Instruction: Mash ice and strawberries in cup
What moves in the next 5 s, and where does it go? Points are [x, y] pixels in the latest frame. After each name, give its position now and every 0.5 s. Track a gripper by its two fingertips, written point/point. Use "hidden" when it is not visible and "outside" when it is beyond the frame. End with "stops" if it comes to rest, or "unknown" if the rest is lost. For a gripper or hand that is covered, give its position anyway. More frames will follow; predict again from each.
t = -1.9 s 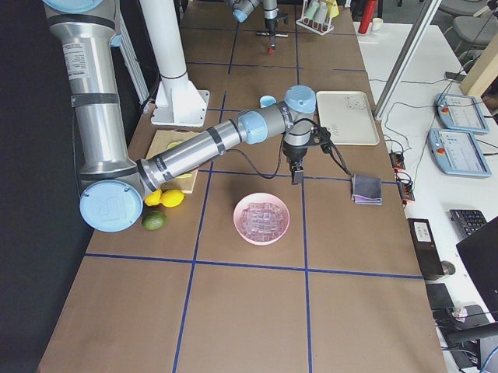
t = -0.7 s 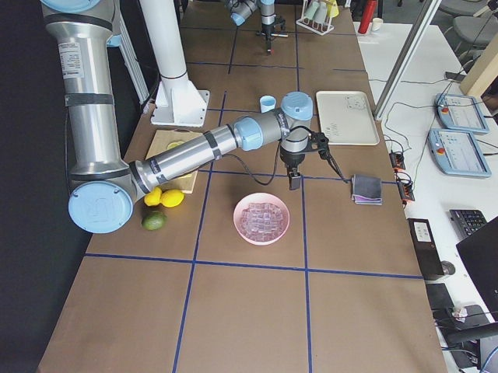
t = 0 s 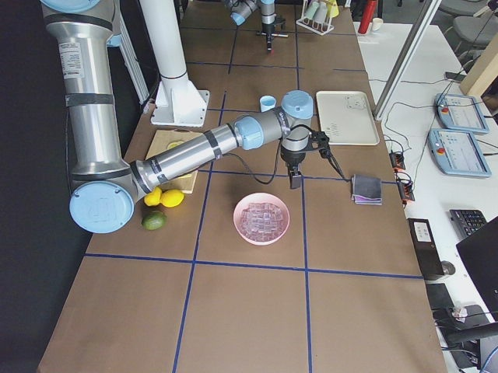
red strawberry: [270, 51] [270, 51] [271, 50] [273, 48] [270, 63] [267, 77] [268, 85] [269, 93] [270, 99] hidden hidden
robot's left gripper: [268, 51]/[268, 53] [268, 50]/[268, 53] [269, 49]/[269, 51] [271, 47]/[272, 49] [273, 57]/[275, 60] [263, 79]/[265, 81] [268, 93]/[269, 95] [268, 94]/[269, 96] [268, 93]/[270, 96] [268, 89]/[271, 95] [278, 76]/[281, 82]
robot's right gripper: [289, 167]/[293, 188] [289, 166]/[293, 187] [288, 167]/[293, 188] [288, 169]/[292, 191] [283, 188]/[288, 212] [281, 201]/[286, 225] [281, 202]/[285, 226] [281, 201]/[285, 226] [281, 201]/[285, 225] [281, 201]/[285, 226] [277, 214]/[283, 239]

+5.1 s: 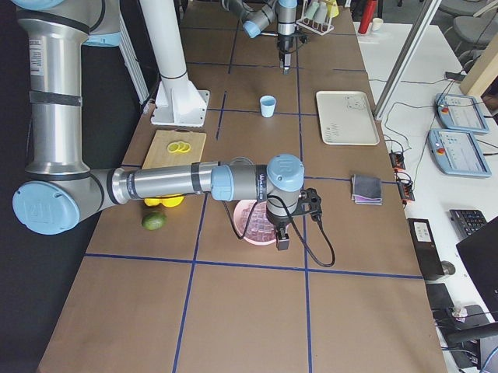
robot's left gripper: [281, 69]/[284, 75] [289, 47]/[291, 52] [291, 24]/[290, 31] [283, 15]/[281, 22] [279, 19]/[279, 26] [279, 27]/[279, 35] [278, 30]/[278, 37] [278, 31]/[278, 38] [277, 34]/[277, 39] [277, 36]/[277, 38] [284, 32]/[284, 33]
robot's right gripper: [275, 218]/[280, 245] [268, 226]/[271, 254] [267, 229]/[268, 257] [269, 227]/[271, 255] [270, 227]/[271, 255] [270, 227]/[272, 255] stops

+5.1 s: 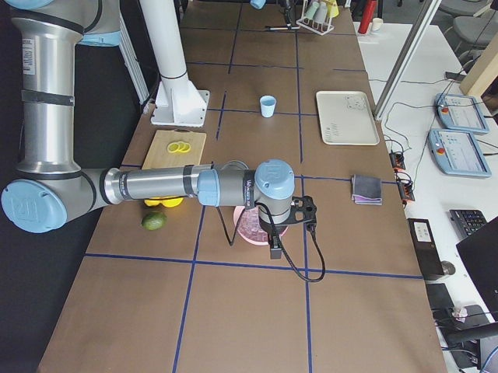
metal muddler with black tip: [282, 27] [291, 32] [294, 37] [288, 42] [281, 48] [278, 56] [280, 65] [281, 74] [279, 79] [276, 83] [273, 87]
robot's left gripper: [290, 28]/[289, 30] [306, 19]/[305, 21] [303, 33]/[301, 35] [297, 38]/[295, 40] [287, 42]/[284, 43] [283, 43]/[281, 45] [285, 55]/[283, 56] [286, 64]/[284, 66] [284, 73]/[281, 75] [279, 77]/[276, 79] [279, 78]/[276, 80]
robot's right gripper: [272, 225]/[274, 253] [269, 229]/[271, 257] [267, 233]/[269, 262] stops

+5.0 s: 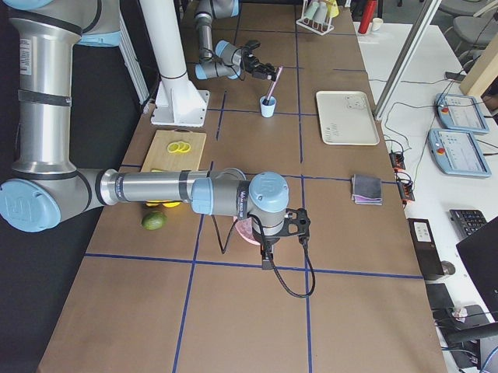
metal muddler with black tip: [273, 87] [273, 87] [274, 87] [274, 87] [278, 71] [282, 60] [287, 53] [291, 46] [290, 40] [283, 35] [276, 30]
robot's left gripper: [279, 78]/[276, 80] [279, 80]/[276, 82] [279, 82]/[277, 84] [279, 79]/[276, 81] [283, 66]/[280, 68] [293, 46]/[290, 47] [313, 41]/[311, 41] [310, 39]/[310, 39] [293, 38]/[294, 38] [285, 35]/[286, 36] [282, 32]/[282, 33]
robot's right gripper: [266, 235]/[267, 263] [266, 235]/[267, 263] [266, 235]/[267, 263] [266, 235]/[267, 263] [265, 236]/[266, 265] [266, 236]/[267, 265] [270, 235]/[271, 263] [271, 233]/[273, 261] [274, 229]/[277, 256] [277, 227]/[280, 254] [278, 226]/[281, 254]

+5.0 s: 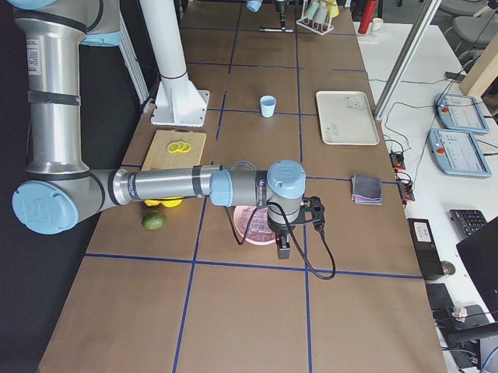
robot's left gripper: [282, 32]/[282, 33] [279, 31]/[279, 33] [278, 30]/[278, 33] [278, 30]/[278, 33] [279, 26]/[278, 33] [279, 18]/[277, 25] [279, 1]/[276, 8] outside stops
robot's right gripper: [278, 226]/[281, 254] [278, 227]/[282, 254] [279, 227]/[282, 254] [279, 227]/[283, 254] [279, 227]/[283, 254] [279, 227]/[283, 254] [279, 228]/[282, 255] [278, 229]/[281, 256] [277, 232]/[280, 260] [274, 238]/[275, 266] [272, 241]/[272, 269]

